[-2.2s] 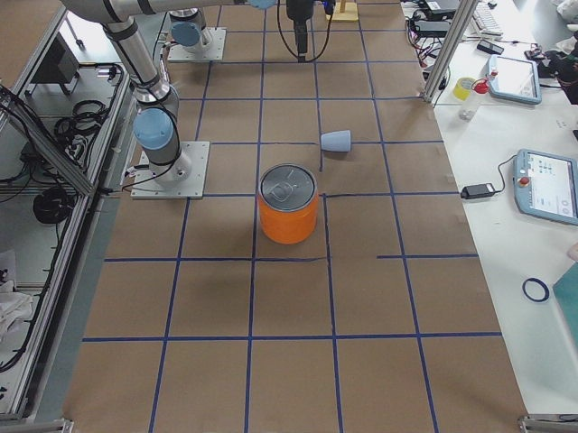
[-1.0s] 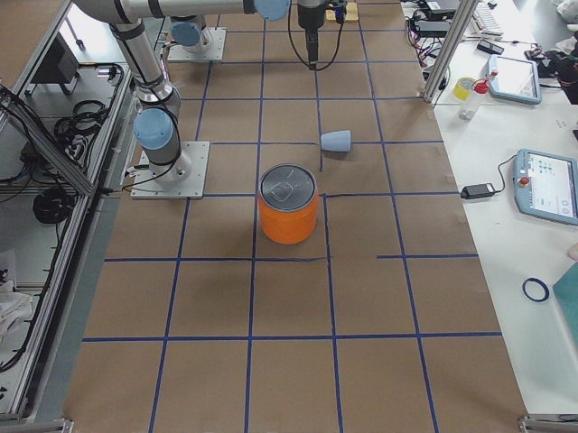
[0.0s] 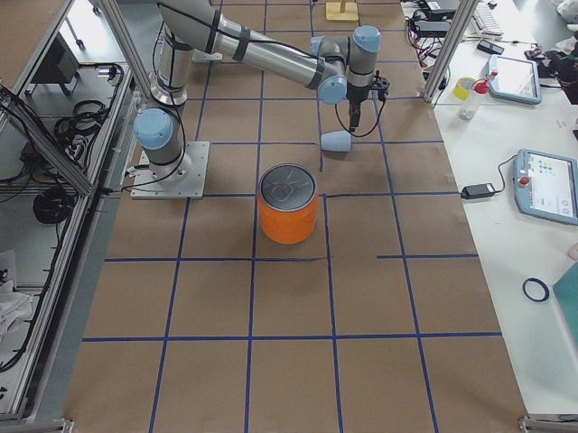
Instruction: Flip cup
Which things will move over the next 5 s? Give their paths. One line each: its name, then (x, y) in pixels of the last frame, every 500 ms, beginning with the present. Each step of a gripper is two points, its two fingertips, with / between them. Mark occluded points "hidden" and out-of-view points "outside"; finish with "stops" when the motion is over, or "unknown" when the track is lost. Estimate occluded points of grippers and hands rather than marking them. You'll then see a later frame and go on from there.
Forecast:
light blue cup: (336, 142) (336, 142) (336, 142) (336, 142) (334, 141) (332, 122) (330, 102) (328, 89) (326, 84) stops
robot's right gripper: (351, 114)/(352, 131) (348, 128)/(348, 144) (345, 134)/(346, 150) (345, 136)/(347, 152) (344, 137)/(345, 152) (348, 123)/(351, 138) (336, 96)/(344, 109) (331, 81)/(342, 92) (322, 77)/(338, 81) (317, 82)/(334, 82) (314, 79)/(331, 78)

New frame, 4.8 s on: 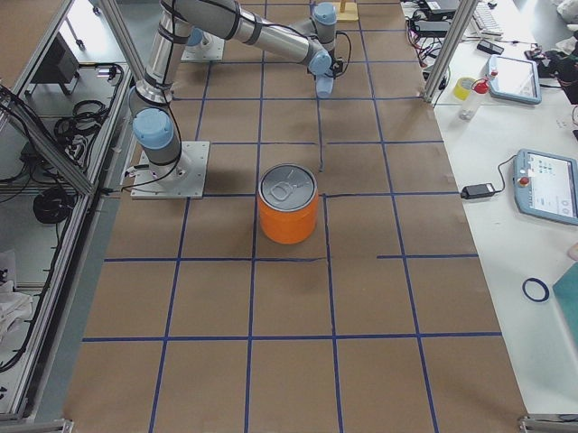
robot's left gripper: outside outside outside outside outside/(319, 3) (319, 11)/(323, 17) (327, 45)/(331, 48) (322, 69)/(327, 71) (321, 74)/(325, 76) (322, 78)/(323, 79) (332, 69)/(333, 69)
robot's right gripper: (316, 80)/(333, 80) (313, 79)/(330, 78) (312, 80)/(330, 79) (313, 71)/(333, 71) (315, 61)/(335, 70) (310, 61)/(326, 77) (317, 59)/(328, 75) (319, 58)/(324, 74) stops

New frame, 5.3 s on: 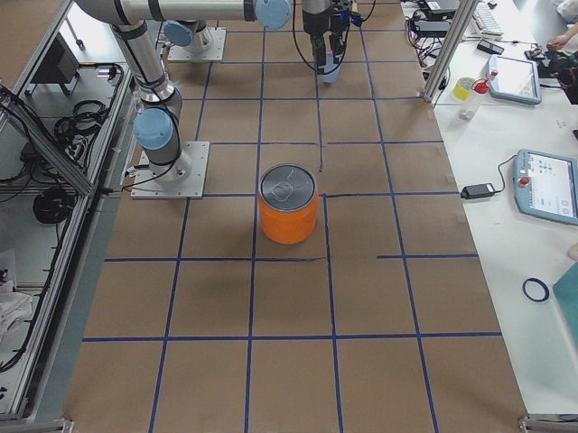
light blue cup: (331, 69) (344, 46) (348, 37) (346, 37) stops
robot's left gripper: (335, 63)/(335, 63) (345, 44)/(346, 45) (352, 35)/(352, 36) (348, 35)/(348, 35) (346, 35)/(346, 36) (343, 27)/(343, 36) (336, 9)/(337, 22) outside/(329, 4) outside outside outside

